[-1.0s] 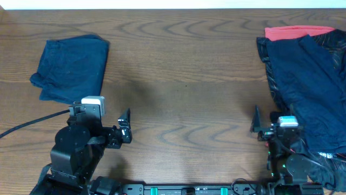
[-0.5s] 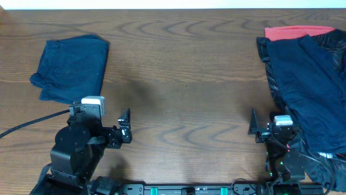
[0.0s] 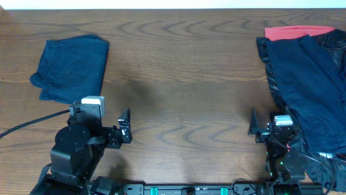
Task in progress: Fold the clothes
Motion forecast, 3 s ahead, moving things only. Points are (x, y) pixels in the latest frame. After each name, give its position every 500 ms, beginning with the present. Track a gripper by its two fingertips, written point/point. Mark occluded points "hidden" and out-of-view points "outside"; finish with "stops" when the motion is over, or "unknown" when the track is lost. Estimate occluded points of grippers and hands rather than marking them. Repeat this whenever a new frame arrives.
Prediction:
robot's left gripper: (97, 107)/(129, 110) (95, 111)/(128, 113) (80, 121)/(110, 116) (80, 110)/(108, 104) (83, 114)/(111, 108) stops

